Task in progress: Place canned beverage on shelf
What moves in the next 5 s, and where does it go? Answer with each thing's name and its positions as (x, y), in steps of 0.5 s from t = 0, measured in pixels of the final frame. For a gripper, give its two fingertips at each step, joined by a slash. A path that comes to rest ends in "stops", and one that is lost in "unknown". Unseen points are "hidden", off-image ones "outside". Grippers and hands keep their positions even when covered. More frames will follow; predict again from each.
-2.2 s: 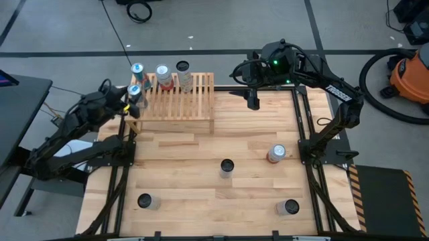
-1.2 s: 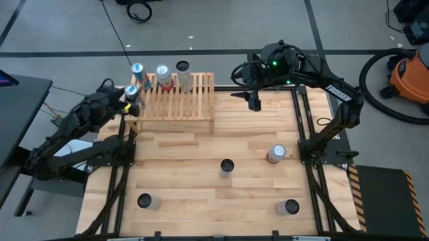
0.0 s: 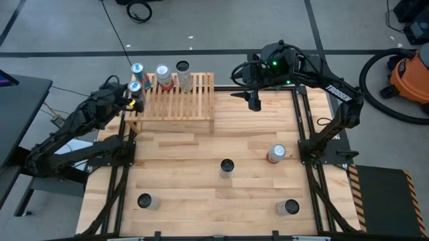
robot's left gripper: (130, 85)/(142, 89) (128, 85)/(140, 90) (128, 86)/(140, 90) (130, 85)/(139, 88) (131, 85)/(140, 89) (131, 86)/(140, 89) (130, 86)/(141, 89) (130, 86)/(142, 89) (130, 83)/(142, 87) (123, 75)/(135, 79) (124, 74)/(134, 81)
robot's right gripper: (230, 96)/(230, 80) (230, 96)/(230, 80) (230, 95)/(230, 80) (230, 95)/(230, 80) (230, 95)/(230, 80) (230, 95)/(230, 80) (230, 95)/(230, 80) (230, 95)/(230, 80) (230, 95)/(230, 80) (227, 97)/(227, 81) (195, 99)/(195, 84)

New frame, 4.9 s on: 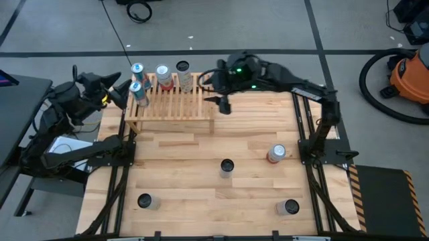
robot's left gripper: (123, 74)/(133, 80) (125, 76)/(135, 84) (126, 78)/(136, 87) (127, 80)/(137, 89) (127, 82)/(137, 91) (130, 84)/(139, 94) stops
robot's right gripper: (203, 100)/(202, 85) (174, 102)/(174, 88) (189, 111)/(189, 97) (221, 136)/(224, 121) (237, 144)/(247, 132) (243, 152)/(255, 144) (255, 163)/(267, 157) (259, 167)/(270, 160) (259, 167)/(271, 159) (256, 172)/(271, 162) (264, 165)/(279, 156)

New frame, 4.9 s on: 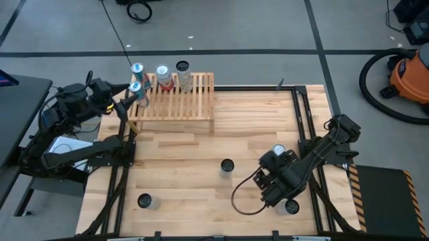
silver and red can: (276, 154) (276, 154) (276, 153) (276, 153) (273, 151) (256, 138) (230, 113) (207, 102) (202, 99) (200, 97) (198, 96)
robot's right gripper: (261, 169)/(275, 159) (275, 158)/(290, 151) (274, 155)/(288, 149) (272, 152)/(285, 147) (271, 156)/(282, 151) (252, 141)/(262, 133) (227, 113)/(235, 103) (206, 104)/(212, 92) (194, 103)/(199, 91) (195, 96)/(200, 84) (197, 100)/(200, 88)

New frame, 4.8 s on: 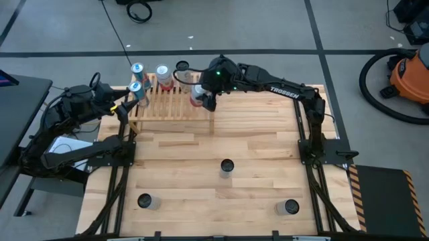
robot's left gripper: (131, 91)/(140, 100) (134, 93)/(141, 102) (134, 91)/(141, 101) (134, 92)/(141, 101) (135, 92)/(142, 102) (136, 92)/(142, 101) (136, 90)/(142, 99) (141, 94)/(146, 103) (155, 95)/(158, 104) (180, 94)/(183, 104) (185, 84)/(190, 95)
robot's right gripper: (196, 98)/(200, 85) (197, 102)/(201, 88) (196, 102)/(199, 88) (194, 102)/(197, 89) (194, 102)/(198, 86) (197, 93)/(202, 76) (196, 97)/(200, 79) (196, 98)/(199, 80) (201, 99)/(203, 79) (208, 102)/(210, 81) (209, 104)/(212, 83)

